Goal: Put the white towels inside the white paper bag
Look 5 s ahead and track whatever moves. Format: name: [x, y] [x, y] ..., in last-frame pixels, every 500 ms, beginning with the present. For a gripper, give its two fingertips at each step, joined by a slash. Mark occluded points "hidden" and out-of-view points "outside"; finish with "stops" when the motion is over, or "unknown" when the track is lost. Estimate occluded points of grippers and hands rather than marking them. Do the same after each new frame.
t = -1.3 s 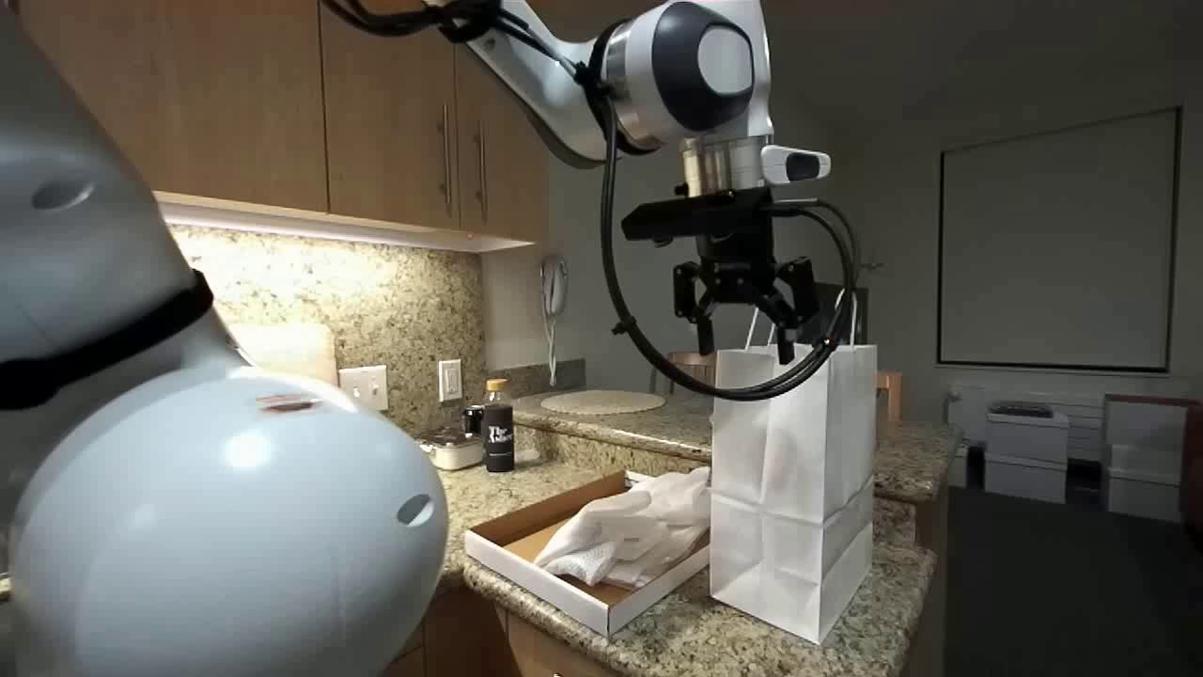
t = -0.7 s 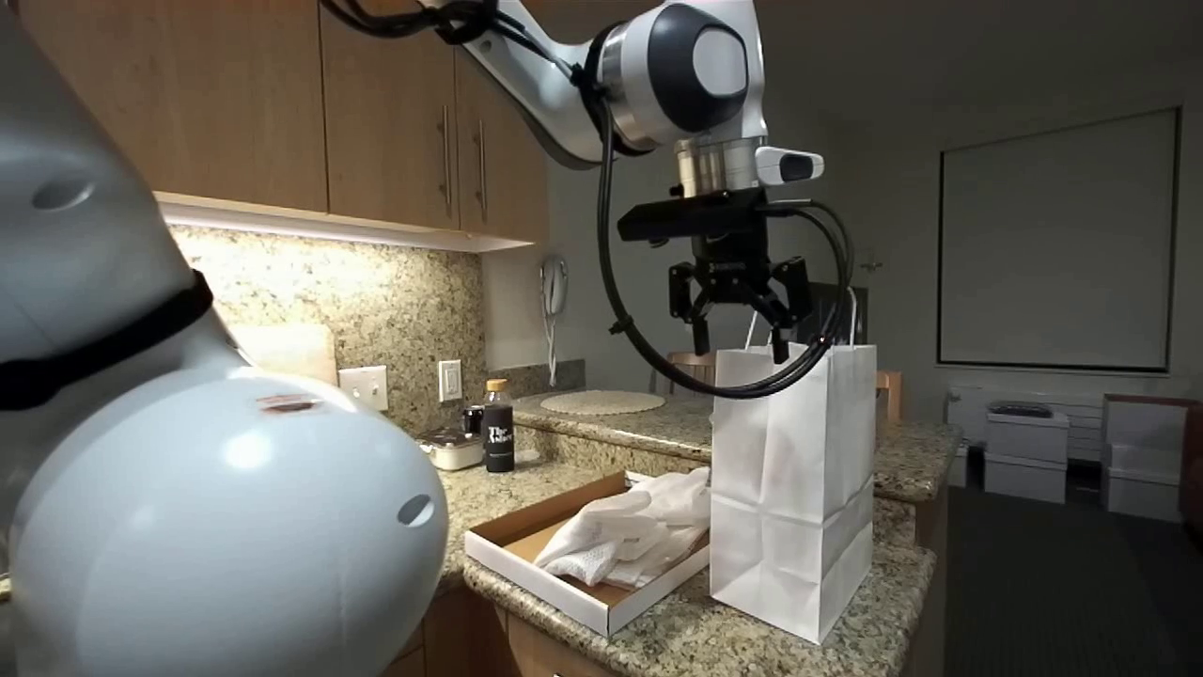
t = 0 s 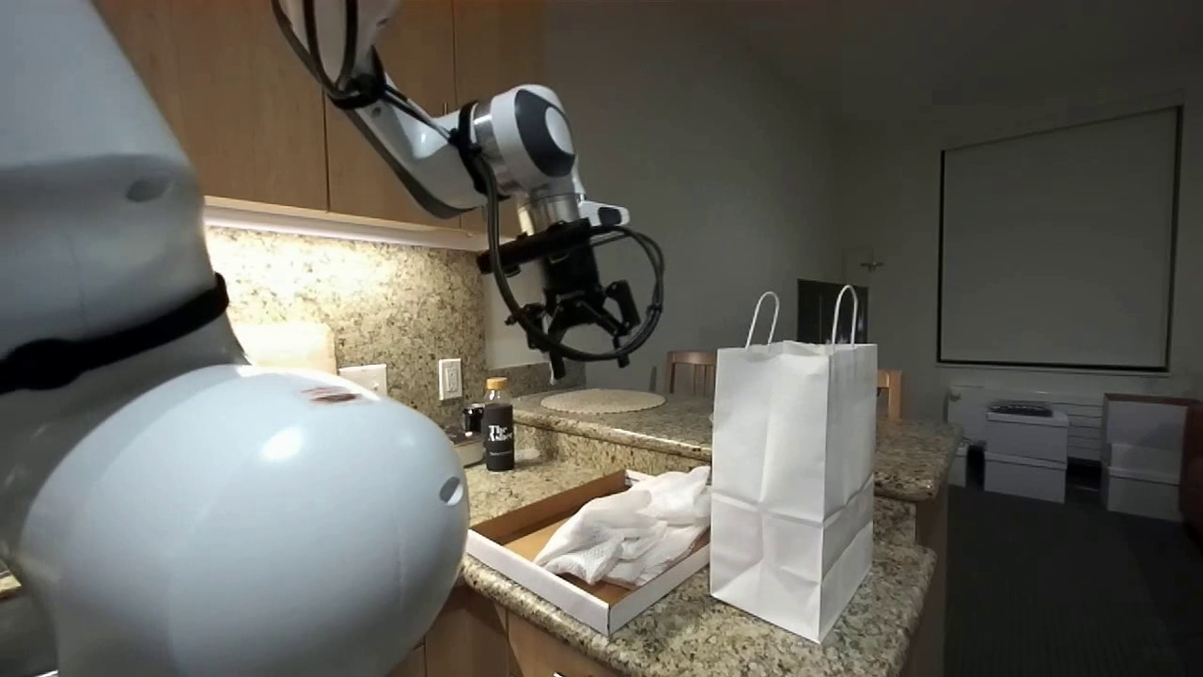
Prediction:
white paper towel: [611, 528] [611, 528] [611, 528] [611, 528] [611, 531] [618, 543] [622, 545] [623, 545] [626, 547] [639, 554] [643, 554]
folded white towel: [654, 551] [654, 551] [654, 551] [654, 551] [654, 551] [662, 558] [664, 560] [664, 560] [665, 561] [673, 568] [673, 568]
shallow cardboard box: [603, 547] [603, 547] [603, 547] [603, 547] [603, 547] [609, 553] [611, 555] [611, 555] [612, 556] [621, 560] [623, 562]
gripper: [625, 367]/[566, 378] [574, 406]/[528, 416] [569, 445]/[528, 448] [590, 485]/[550, 487] [598, 521]/[561, 523] [614, 538]/[582, 551] [622, 522]/[591, 536] [637, 530]/[606, 543] [622, 529]/[590, 539] [639, 546]/[608, 561] [647, 539]/[616, 556]

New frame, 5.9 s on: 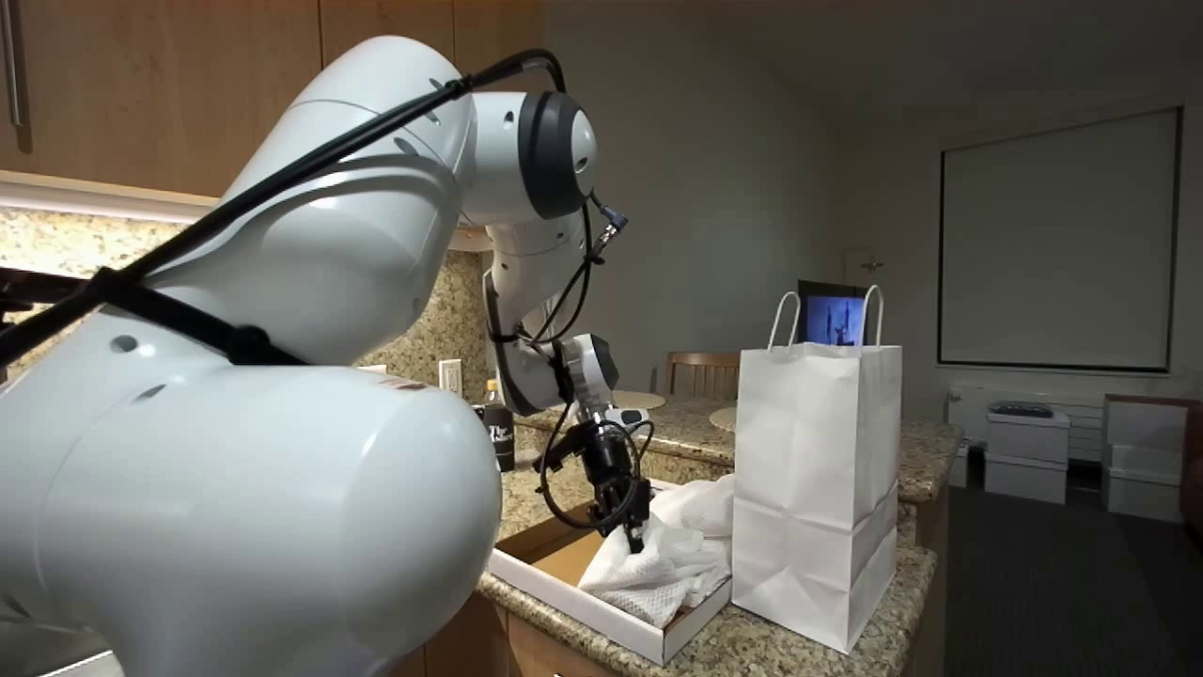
white paper towel: [645, 555] [624, 519] [604, 484] [573, 402] [600, 323] [657, 249] [754, 188] [826, 199] [840, 238] [837, 265] [834, 292]
gripper: [641, 555]/[630, 560] [631, 553]/[626, 554] [605, 464]/[601, 465] [580, 343]/[575, 344] [559, 350]/[554, 351] [627, 251]/[622, 252] [749, 143]/[743, 145] [831, 182]/[826, 183] [786, 223]/[784, 224] [756, 249]/[754, 249] [800, 274]/[799, 272]

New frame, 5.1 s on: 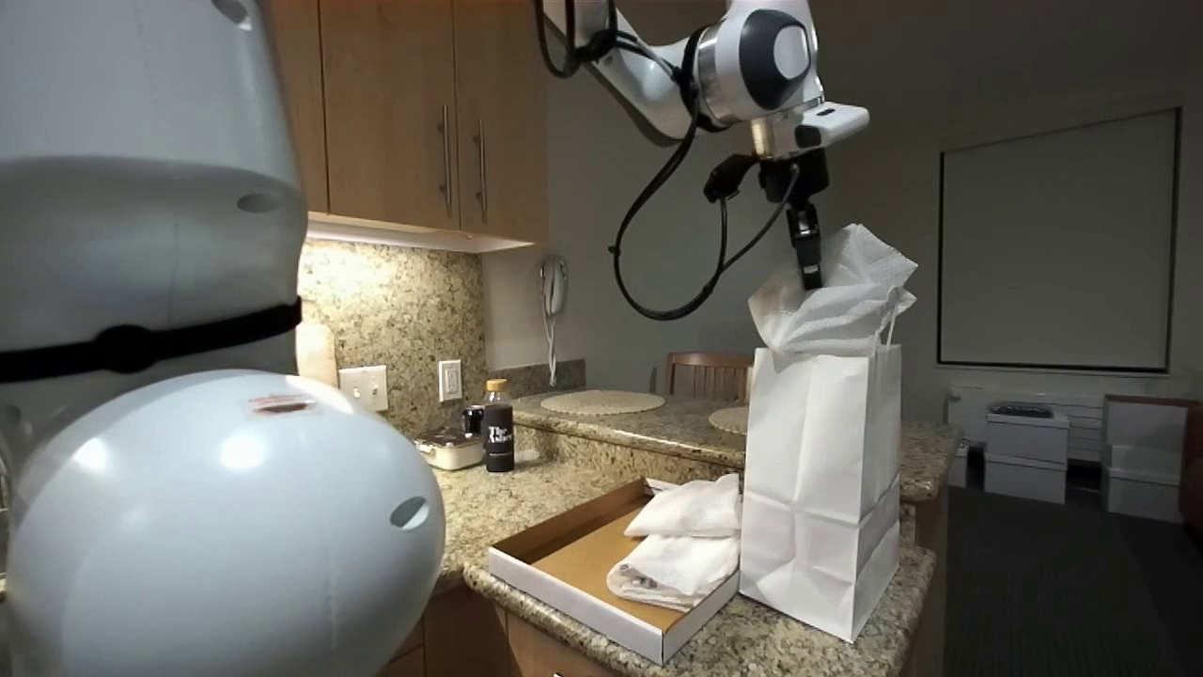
white paper towel: [833, 299] [828, 317] [829, 348] [836, 382] hidden hidden hidden hidden hidden hidden hidden
gripper: [813, 286]/[813, 283] [823, 309]/[824, 306] [807, 314]/[808, 306] [808, 287]/[810, 265] [785, 258]/[781, 233] [687, 265]/[673, 251] [631, 314]/[608, 311] [628, 354]/[597, 360] [635, 346]/[600, 354] [637, 380]/[596, 392] [663, 438]/[622, 450]

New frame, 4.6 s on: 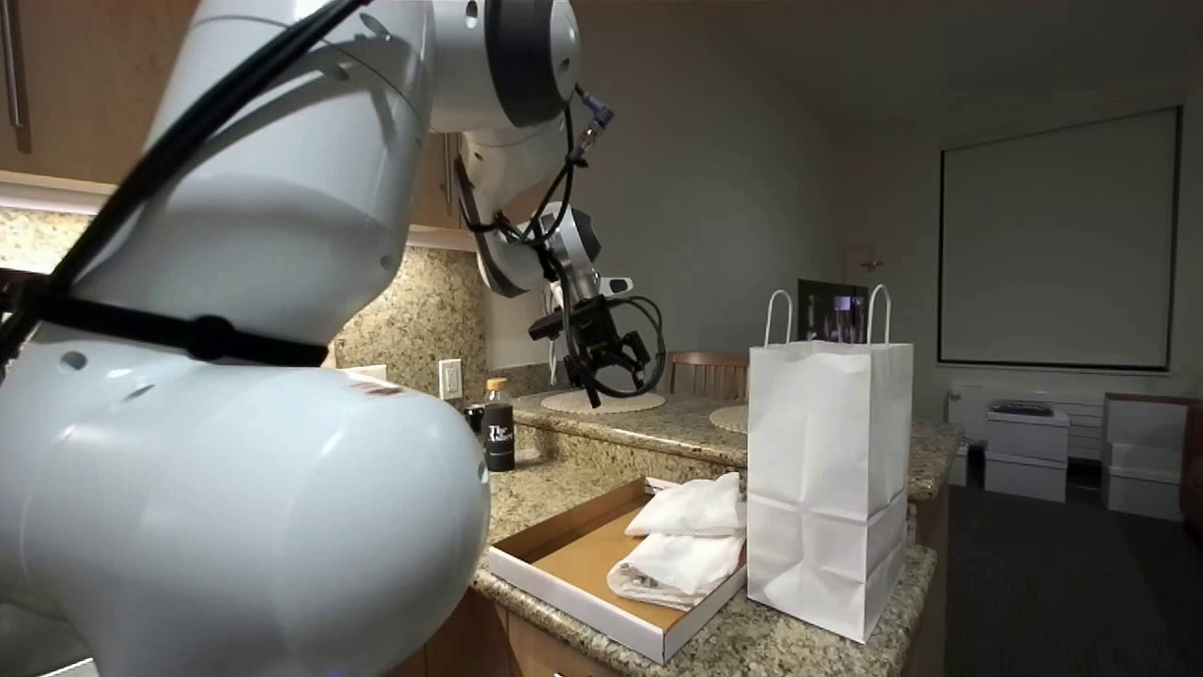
gripper: [642, 393]/[600, 406] [662, 444]/[621, 455] [649, 448]/[610, 460] [651, 473]/[612, 484] [670, 500]/[632, 513] [687, 507]/[649, 521] [696, 506]/[659, 521] [701, 508]/[664, 523] [707, 510]/[672, 526] [697, 517]/[680, 525] [677, 521]/[674, 522]

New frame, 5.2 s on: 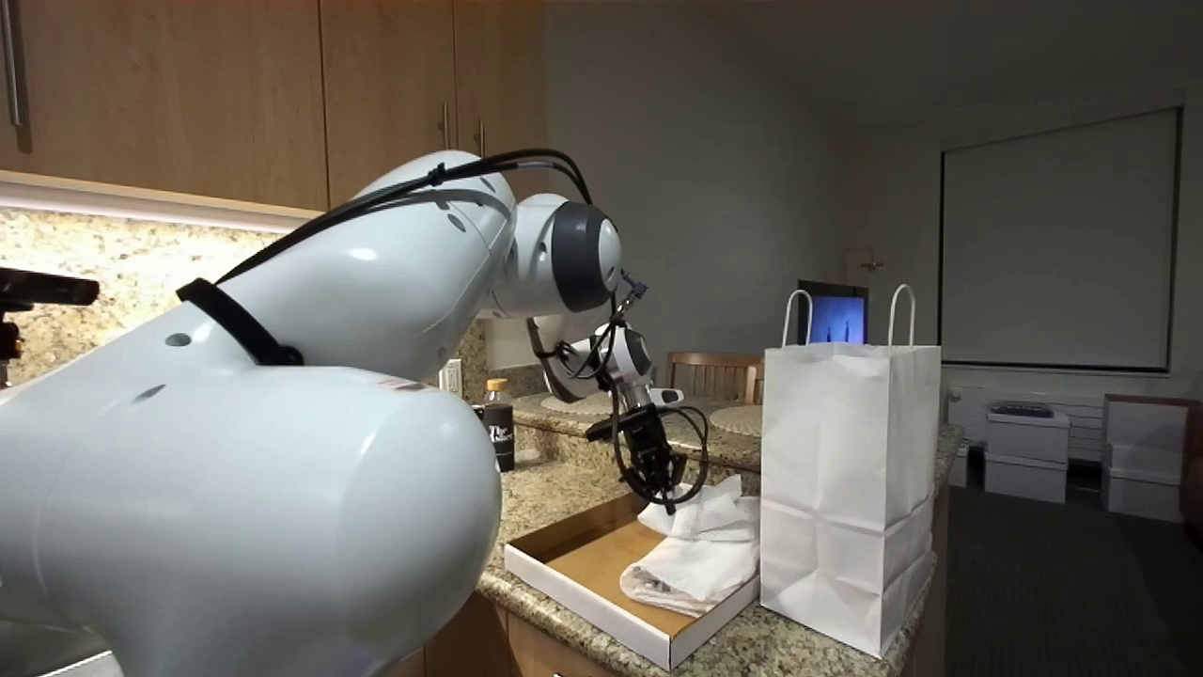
white paper towel: [699, 510] [683, 503] [664, 515] [664, 517] [663, 520] [661, 522] [660, 525] [655, 525] [650, 525] [647, 509] [633, 465]
gripper: [673, 513]/[668, 514] [659, 464]/[654, 465] [652, 407]/[647, 408] [652, 457]/[635, 460] [688, 513]/[648, 517] [681, 531]/[636, 530] [673, 538]/[639, 537] [648, 537]/[637, 536] [632, 533]/[627, 531] [631, 505]/[626, 503] [623, 432]/[619, 431]

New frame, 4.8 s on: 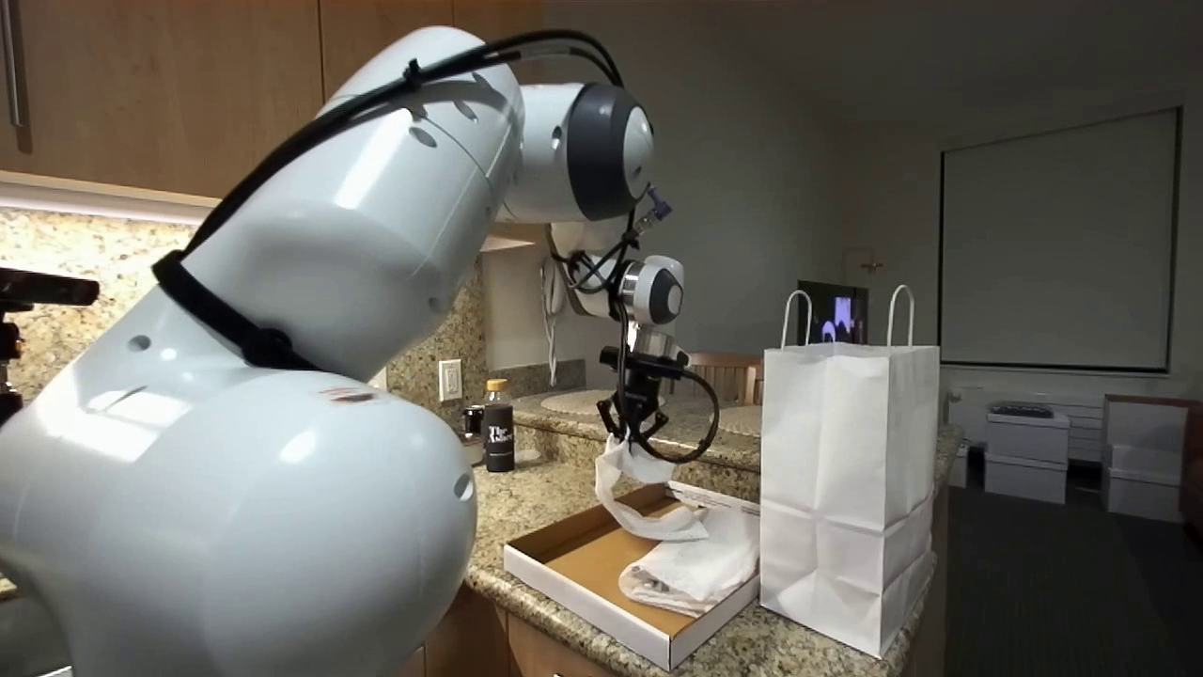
white paper towel: [641, 485] [622, 434] [632, 344] [663, 250] [673, 210] [722, 192] [786, 178] [851, 163] [837, 224] [816, 285] [843, 313]
gripper: [625, 462]/[621, 461] [627, 380]/[623, 380] [637, 280]/[633, 281] [663, 177]/[658, 179] [674, 165]/[669, 167] [731, 75]/[726, 77] [806, 70]/[802, 72] [851, 84]/[847, 86] [840, 157]/[836, 159] [799, 220]/[796, 222] [850, 241]/[846, 243]

